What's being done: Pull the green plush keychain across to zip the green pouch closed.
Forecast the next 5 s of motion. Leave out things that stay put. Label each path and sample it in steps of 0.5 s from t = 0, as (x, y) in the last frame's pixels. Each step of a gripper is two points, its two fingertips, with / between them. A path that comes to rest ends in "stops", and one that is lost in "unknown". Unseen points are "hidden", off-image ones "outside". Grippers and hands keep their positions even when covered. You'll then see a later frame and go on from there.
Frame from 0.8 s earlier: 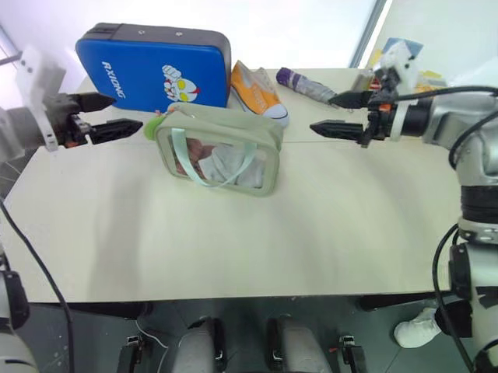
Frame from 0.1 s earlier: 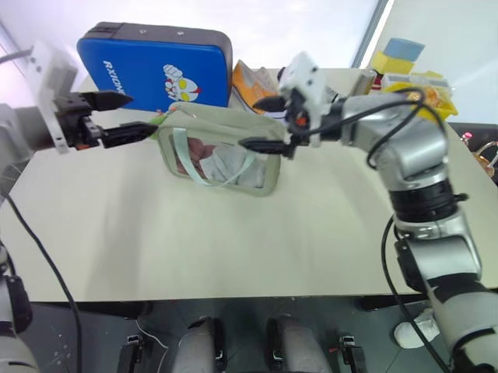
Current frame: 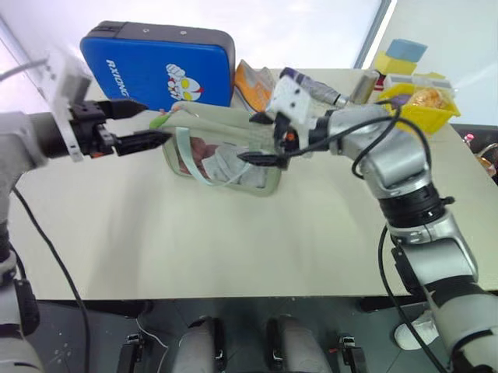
green pouch with clear window: (223, 148) (228, 154) (231, 162) (230, 166) (228, 167) (228, 167) stops
green plush keychain: (160, 125) (162, 137) (162, 153) (159, 162) (157, 160) (155, 152) (171, 141) (198, 132) (198, 130) (199, 127) (201, 126)
left gripper: (149, 107)/(173, 134) (146, 110)/(172, 136) (143, 110)/(170, 134) (127, 126)/(155, 147) (128, 148)/(154, 168) (139, 153)/(152, 164) (162, 148)/(164, 151) (174, 143)/(185, 158) (154, 145)/(174, 171) (163, 156)/(172, 166) (167, 159)/(171, 162)
right gripper: (249, 119)/(237, 156) (264, 132)/(256, 149) (268, 139)/(262, 161) (281, 146)/(273, 171) (287, 155)/(280, 168) (285, 159)/(280, 166) (282, 159)/(276, 167) (279, 161)/(272, 169) (278, 160)/(272, 169) (280, 156)/(272, 175) (248, 109)/(238, 125)

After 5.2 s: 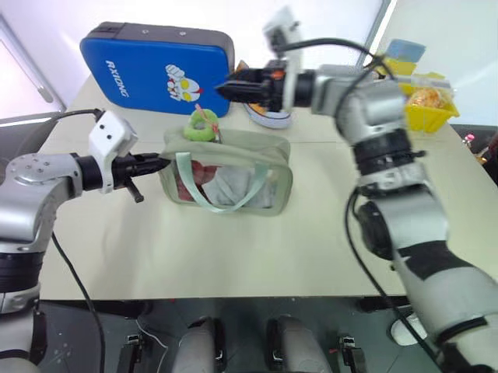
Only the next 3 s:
green plush keychain: (202, 126) (200, 127) (196, 128) (200, 123) (265, 91) (310, 138) (306, 172)
right gripper: (226, 78)/(215, 89) (213, 112)/(206, 119) (207, 117)/(202, 123) (210, 113)/(206, 117) (280, 82)/(276, 88) (323, 137)/(319, 141) (313, 170)/(309, 174)

